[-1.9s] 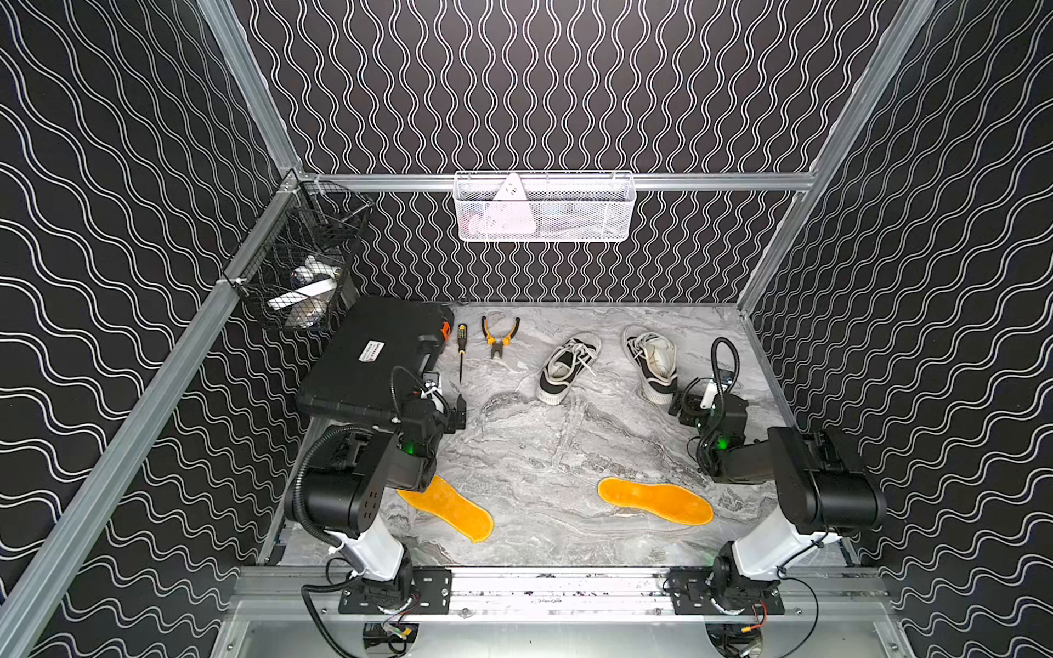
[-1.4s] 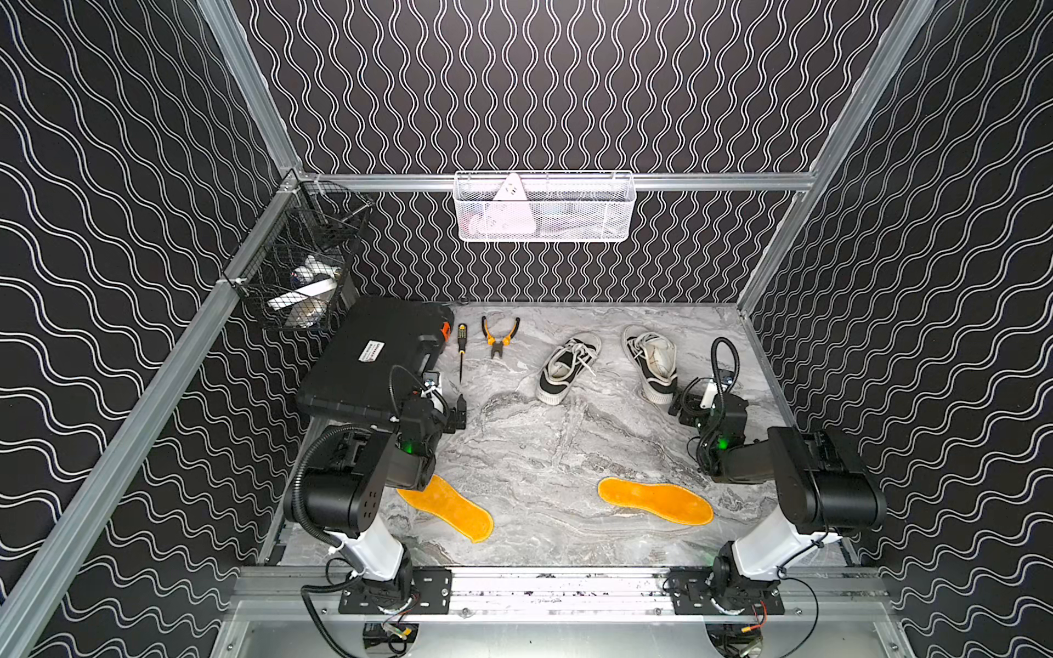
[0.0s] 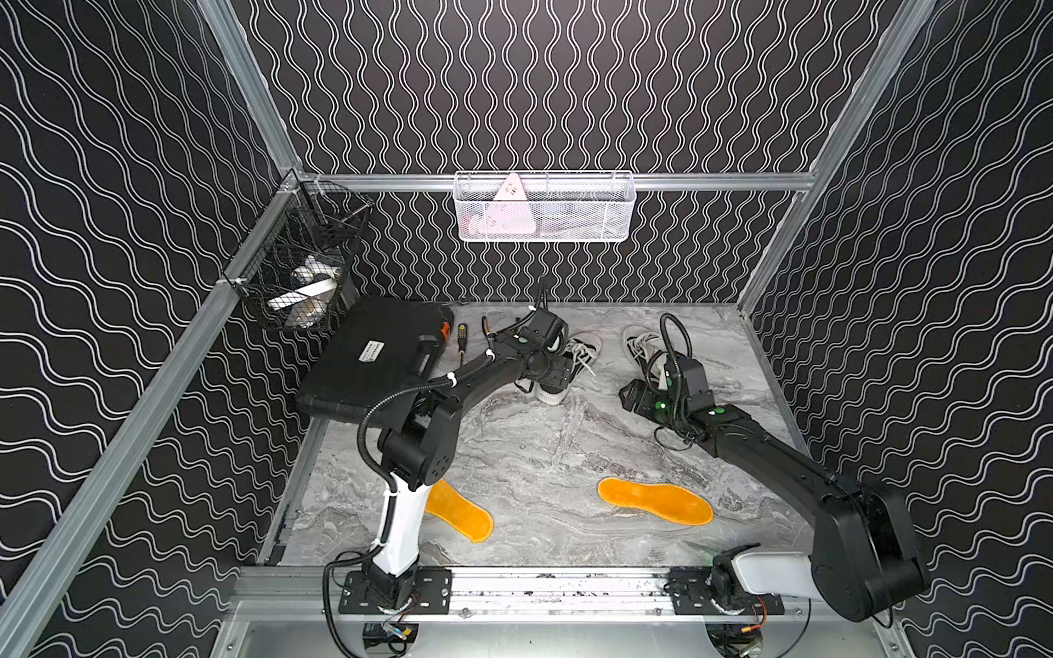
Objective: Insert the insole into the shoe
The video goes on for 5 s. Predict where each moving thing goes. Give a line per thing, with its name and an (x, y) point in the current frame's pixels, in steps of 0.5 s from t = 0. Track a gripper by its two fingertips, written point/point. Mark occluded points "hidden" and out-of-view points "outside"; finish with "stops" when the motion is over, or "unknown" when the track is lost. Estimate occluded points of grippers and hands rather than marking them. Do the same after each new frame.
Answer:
black sneaker with white laces: (568, 368) (567, 369) (566, 372) (560, 407) (568, 423) stops
robot's left gripper: (538, 369)/(567, 377) (537, 362)/(558, 367) (553, 366)/(553, 366) (548, 401)/(549, 401) (546, 426)/(566, 426) (548, 413)/(565, 414) (538, 421)/(544, 421) (557, 406)/(568, 409) (565, 416)/(577, 425) (561, 417)/(571, 426) (569, 408)/(569, 409)
robot's right gripper: (621, 392)/(649, 405) (612, 398)/(640, 409) (603, 407)/(632, 417) (579, 413)/(607, 418) (585, 427)/(602, 430) (582, 419)/(594, 421) (590, 422)/(596, 423) (583, 398)/(595, 400) (634, 392)/(647, 399) (631, 389)/(644, 397) (600, 429)/(617, 436)

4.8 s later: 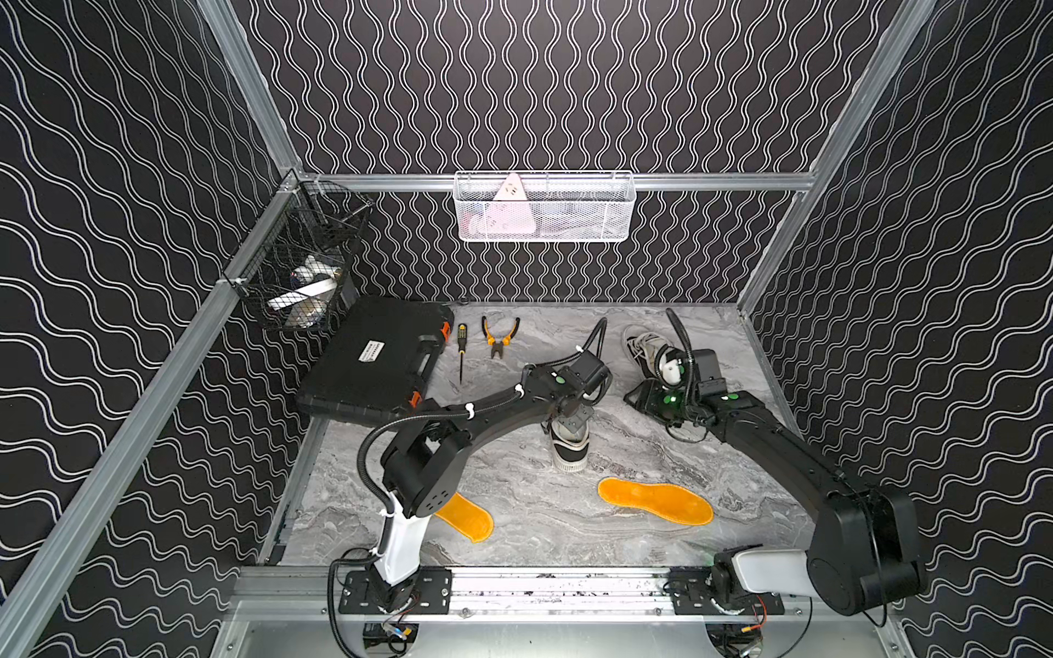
orange insole: (655, 500) (655, 500) (655, 500) (655, 500) (655, 500) (646, 495) (623, 483) (604, 474) (602, 474) (594, 472) (598, 451)
robot's left gripper: (569, 409)/(570, 410) (560, 406)/(561, 406) (534, 396)/(534, 396) (532, 384)/(552, 386) (446, 451)/(471, 444) (507, 459)/(531, 461) (529, 423)/(555, 427) (511, 414)/(535, 417) (518, 417)/(541, 422) (530, 407)/(553, 418) (558, 396)/(577, 418)
robot's right gripper: (624, 398)/(639, 406) (582, 439)/(601, 445) (588, 421)/(594, 422) (578, 407)/(593, 411) (594, 411)/(611, 416) (635, 469)/(650, 476) (603, 476)/(621, 483) (594, 462)/(614, 469) (642, 470)/(659, 483) (644, 466)/(645, 466) (631, 414)/(632, 414)

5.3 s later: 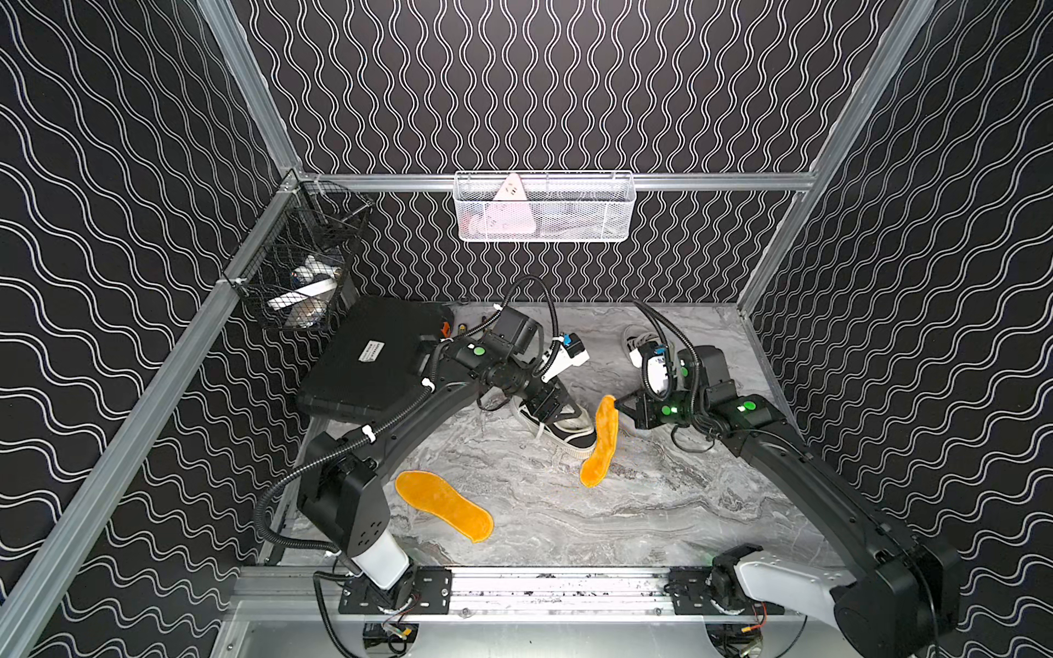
orange insole: (601, 439) (586, 423) (567, 416) (560, 418) (558, 416) (559, 409) (573, 425) (578, 422) (581, 413) (586, 419) (589, 426)
robot's left gripper: (567, 393)/(580, 415) (579, 383)/(590, 405) (579, 372)/(587, 398) (581, 386)/(582, 386) (575, 378)/(576, 379) (572, 373)/(577, 379) (565, 383)/(571, 395) (569, 396)/(569, 396) (567, 386)/(568, 387) (563, 374)/(572, 389) (564, 391)/(567, 395)
robot's right gripper: (615, 404)/(616, 404) (597, 382)/(597, 382) (592, 381)/(592, 380) (585, 375)/(586, 375) (582, 402)/(590, 396) (569, 391)/(569, 390) (581, 410)/(581, 409) (583, 417)/(588, 409) (584, 407)/(587, 401) (585, 405)/(585, 405) (583, 418)/(584, 417)

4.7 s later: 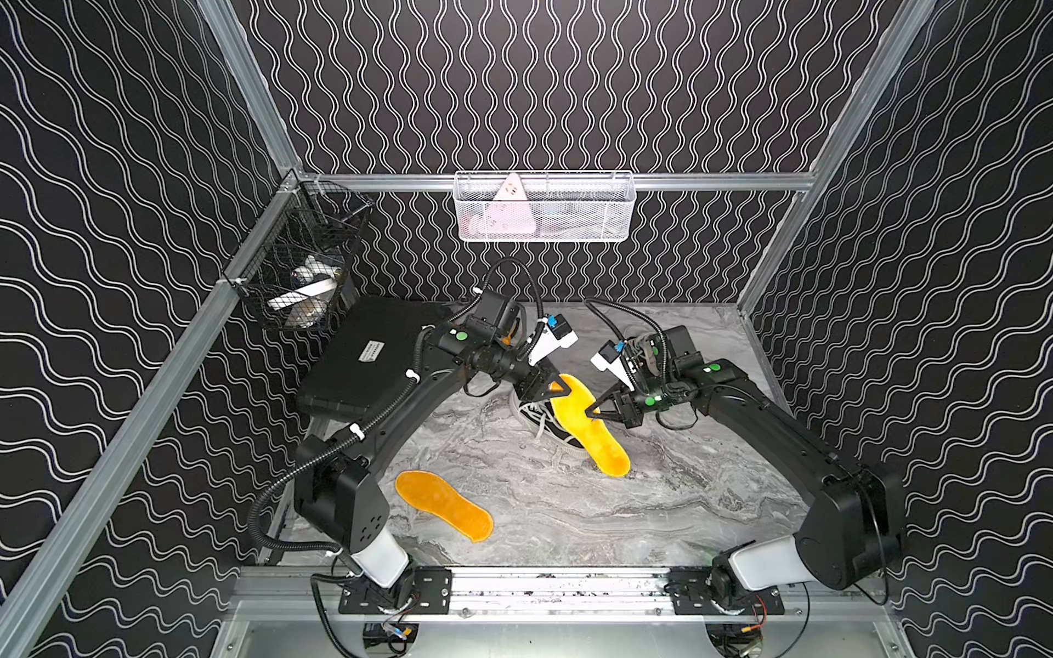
orange insole: (589, 424) (589, 428) (584, 423) (579, 418) (575, 416) (573, 417) (572, 414) (571, 409) stops
robot's left gripper: (563, 381)/(569, 392) (564, 394)/(565, 395) (561, 393)/(562, 394) (554, 380)/(555, 380) (551, 388)/(552, 388) (546, 388)/(547, 388) (541, 382)/(542, 382) stops
robot's right gripper: (586, 413)/(587, 413) (585, 417)/(586, 416) (582, 420)/(593, 406) (554, 441)/(565, 419) (553, 425)/(575, 397) (546, 424)/(567, 393) (546, 413)/(565, 388) (546, 417)/(564, 389) (539, 420)/(557, 388) (534, 422)/(554, 381) (539, 410)/(549, 387)

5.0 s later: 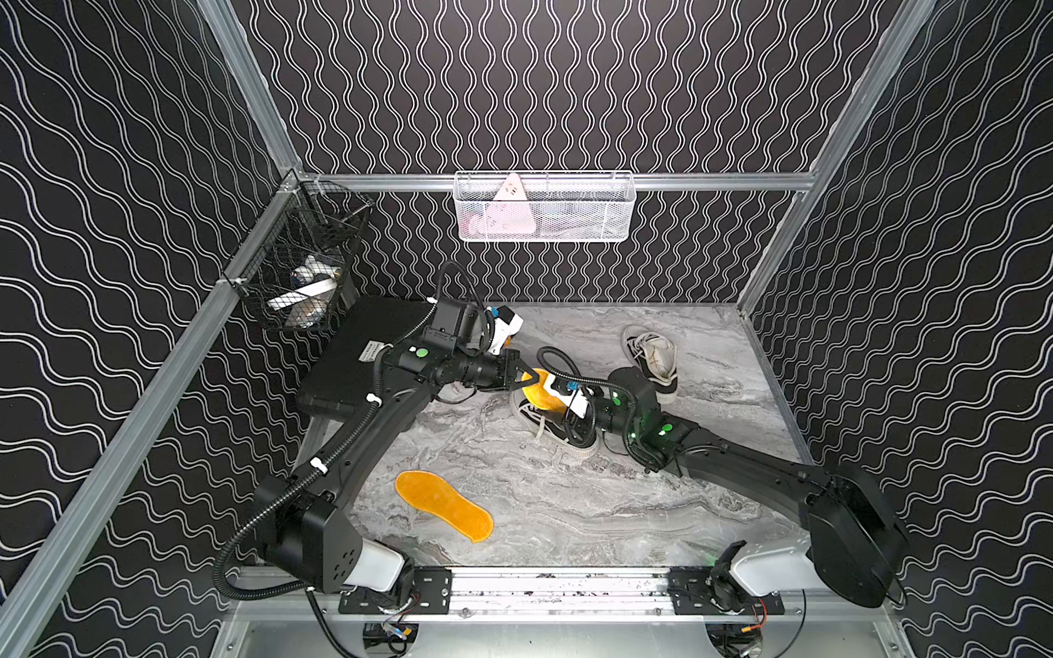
black sneaker with white laces: (558, 423) (558, 423) (558, 423) (560, 423) (559, 424) (556, 426) (557, 430) (563, 436) (568, 443) stops
orange insole: (566, 406) (569, 406) (574, 411) (628, 410) (643, 417) (631, 430) (613, 446) (611, 456) (617, 474) (610, 476) (607, 461)
robot's left gripper: (537, 378)/(538, 378) (533, 378)/(535, 378) (516, 376)/(532, 377) (536, 414)/(554, 421) (555, 408)/(569, 416) (552, 403)/(554, 403) (552, 407)/(553, 407) (567, 411)/(568, 411) (564, 417)/(565, 418) (566, 419)/(567, 419) (571, 424)/(572, 425)
robot's right gripper: (539, 410)/(549, 387) (543, 413)/(553, 390) (550, 417)/(561, 397) (606, 394)/(624, 387) (629, 394)/(649, 393) (621, 411)/(638, 410) (583, 433)/(597, 431) (582, 446)/(598, 445) (593, 465)/(610, 465) (583, 469)/(599, 472) (578, 452)/(597, 456)

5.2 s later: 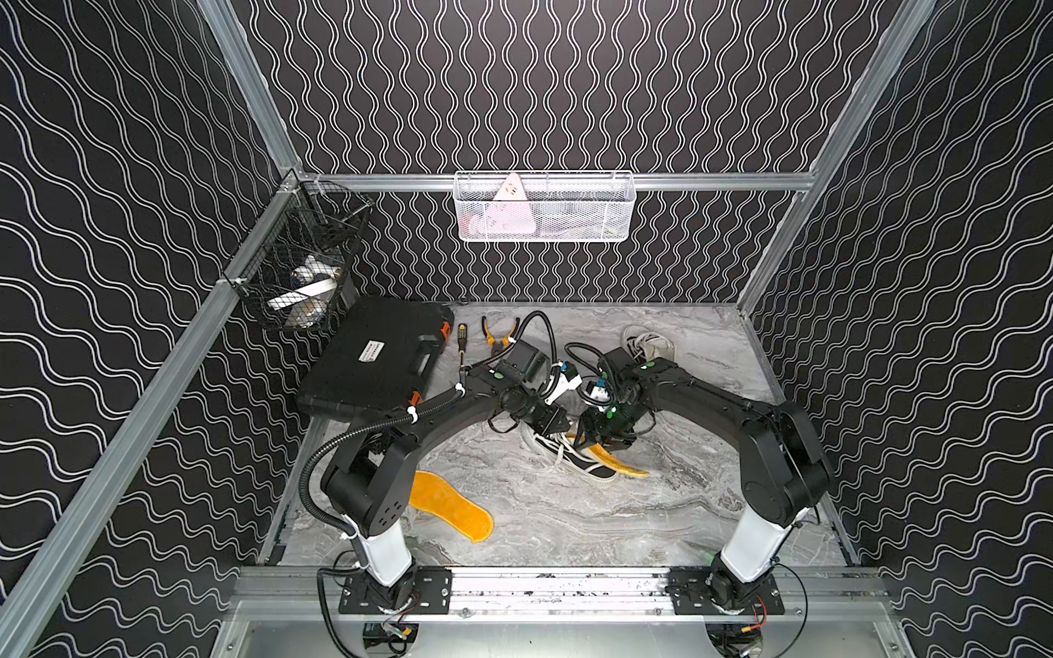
orange insole: (605, 456) (602, 452) (601, 454) (601, 457) (594, 454) (597, 450) (601, 453) (601, 450) (589, 445) stops
robot's right gripper: (575, 448)/(596, 451) (565, 445)/(590, 447) (588, 435)/(615, 442) (594, 460)/(617, 472) (597, 451)/(600, 454) (605, 446)/(606, 446) (609, 449)/(610, 449) (596, 434)/(597, 434) (577, 430)/(580, 431) (596, 427)/(613, 430) (602, 443)/(605, 444)

